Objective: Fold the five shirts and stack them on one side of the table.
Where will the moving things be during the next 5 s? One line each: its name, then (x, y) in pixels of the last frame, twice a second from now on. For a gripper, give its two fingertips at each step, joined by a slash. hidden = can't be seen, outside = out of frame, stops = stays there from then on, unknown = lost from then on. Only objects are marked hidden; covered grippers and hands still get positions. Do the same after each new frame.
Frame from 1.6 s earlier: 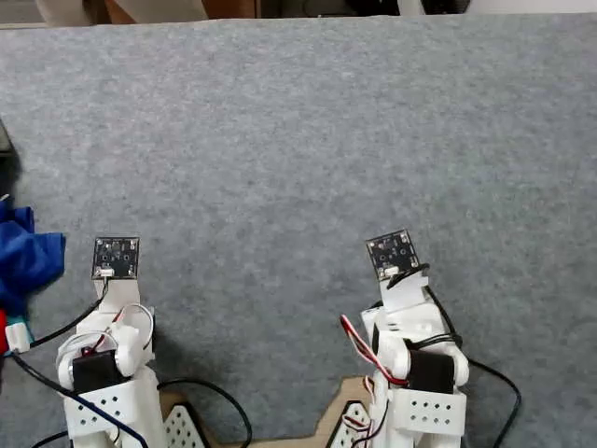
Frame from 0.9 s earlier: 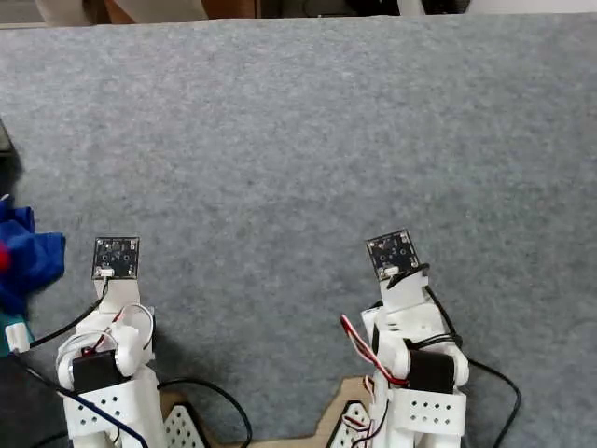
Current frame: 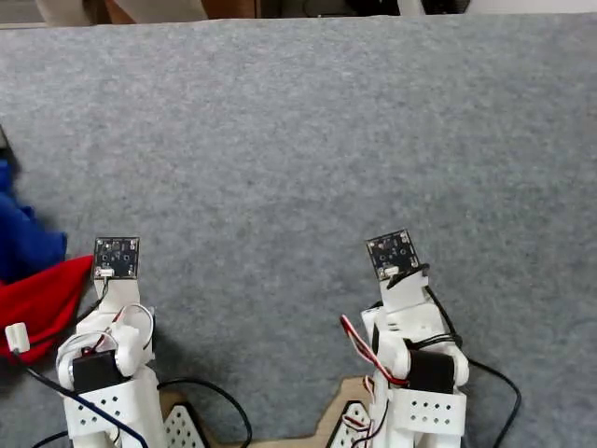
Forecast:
blue shirt: (22, 233) (30, 212) (38, 191) (41, 183) stops

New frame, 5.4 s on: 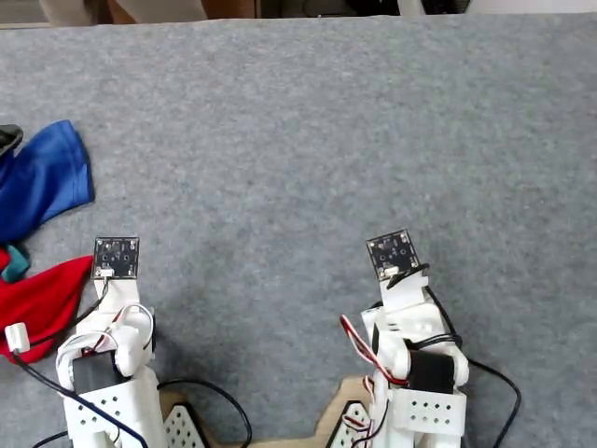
left gripper: (121, 291)/(129, 291) (121, 291)/(129, 291) (121, 291)/(129, 291) (121, 291)/(129, 291) (121, 291)/(129, 291) (114, 286)/(121, 286) (65, 268)/(72, 267) (7, 252)/(16, 249) outside outside outside
right gripper: (392, 287)/(384, 289) (392, 287)/(384, 289) (392, 287)/(384, 289) (392, 287)/(384, 289) (392, 287)/(384, 289) (395, 281)/(387, 283) (410, 252)/(402, 254) (408, 203)/(400, 204) (335, 172)/(328, 175) (243, 177)/(237, 181) (257, 170)/(250, 173)

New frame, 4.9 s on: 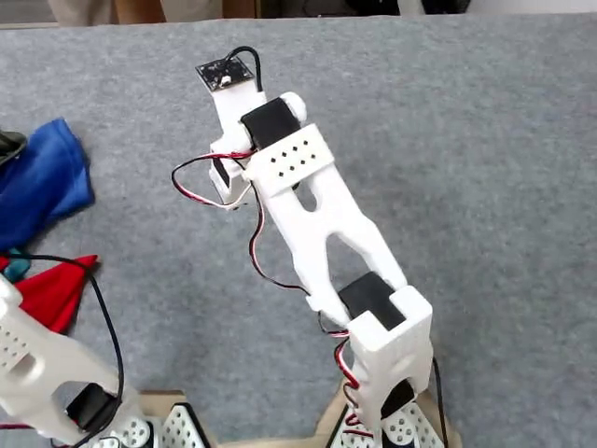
blue shirt: (41, 185) (45, 177) (125, 196) (205, 215) (285, 233) (286, 233) (287, 233) (284, 225) (297, 202) (350, 228) (390, 271)
teal shirt: (13, 263) (13, 263) (12, 257) (11, 251) (10, 245) stops
olive green shirt: (10, 147) hidden hidden hidden (18, 171) stops
left gripper: outside (9, 131)/(17, 126) (56, 148)/(92, 146) (103, 165)/(167, 166) (149, 182)/(242, 186) (92, 223)/(167, 213) (34, 265)/(93, 240) (0, 282)/(60, 251) (17, 256)/(110, 238) (98, 241)/(208, 242) (180, 254)/(270, 265)
right gripper: (243, 177)/(237, 181) (312, 140)/(304, 143) (339, 156)/(329, 160) (366, 172)/(353, 176) (394, 189)/(378, 193) (335, 189)/(321, 194) (276, 190)/(265, 194) (240, 149)/(231, 153) (304, 82)/(296, 85) (459, 128)/(451, 128) (539, 240)/(532, 238)

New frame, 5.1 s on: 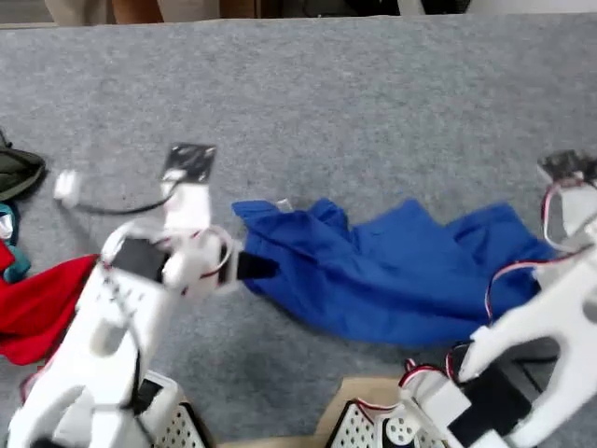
blue shirt: (396, 277) (405, 287) (409, 290) (409, 290) (409, 290) (408, 290) (407, 289) (397, 280) stops
left gripper: (194, 257)/(279, 269) (269, 238)/(329, 234) (263, 230)/(319, 222) (233, 229)/(281, 225) (229, 226)/(279, 217) (228, 227)/(250, 222) (226, 213)/(231, 211) (242, 162)/(247, 159) (243, 175)/(248, 173) stops
right gripper: (552, 261)/(546, 259) (562, 308)/(555, 305) (573, 318)/(566, 315) (573, 318)/(566, 315) (569, 321)/(560, 317) (569, 321)/(560, 317) (569, 321)/(560, 317) (567, 282)/(547, 278) (518, 210)/(487, 209) (463, 209)/(436, 204) (429, 211)/(407, 206)

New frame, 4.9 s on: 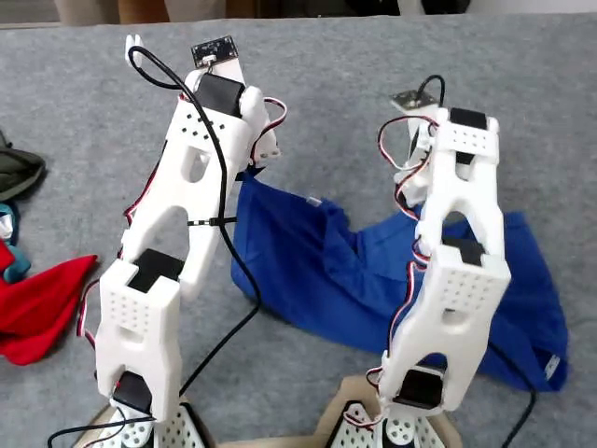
blue shirt: (401, 283) (401, 283) (408, 262) (420, 228) (410, 216) (366, 281) (396, 321) (438, 266) (406, 275) (331, 252) (376, 264)
left gripper: (243, 175)/(248, 173) (243, 175)/(248, 173) (237, 161)/(243, 159) (220, 141)/(227, 138) (144, 145)/(152, 141) (25, 205)/(32, 202) (0, 193)/(4, 191) (84, 119)/(94, 116) (164, 145)/(175, 141) (19, 177)/(32, 172) (141, 162)/(162, 159)
right gripper: (431, 211)/(405, 205) (423, 212)/(414, 210) (473, 170)/(465, 169) (540, 123)/(533, 123) (595, 127)/(591, 128) (595, 218)/(595, 218) (595, 186)/(595, 186) (573, 23)/(564, 25) (468, 37)/(460, 39) (317, 43)/(309, 47) (549, 101)/(542, 100)

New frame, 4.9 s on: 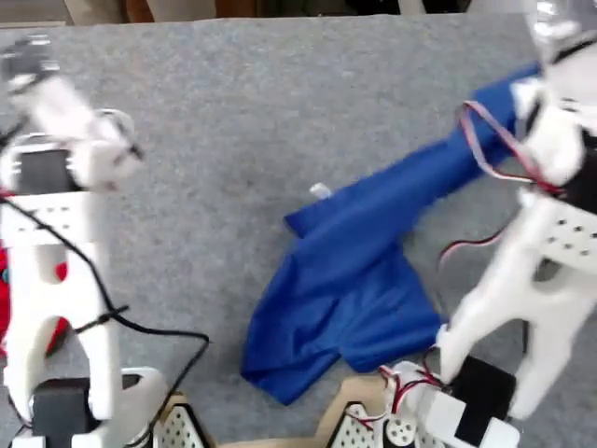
blue shirt: (373, 261) (386, 274) (396, 285) (396, 285) (396, 285) (395, 279) (394, 273) (394, 272) (394, 274) (391, 274) (380, 249)
left gripper: (119, 157)/(141, 154) (225, 183)/(246, 179) (315, 207)/(336, 203) (338, 222)/(356, 219) (334, 218)/(342, 217) (313, 168)/(325, 166) (293, 119)/(308, 115) (293, 134)/(315, 129) (307, 193)/(337, 186) (310, 199)/(325, 195) (307, 144)/(315, 141)
right gripper: (543, 84)/(535, 84) (573, 168)/(570, 165) (595, 235)/(595, 231) (595, 235)/(595, 231) (595, 229)/(594, 224) (582, 196)/(579, 193) (570, 164)/(564, 162) (557, 156)/(549, 154) (542, 163)/(535, 161) (539, 164)/(532, 162) (548, 149)/(540, 148)

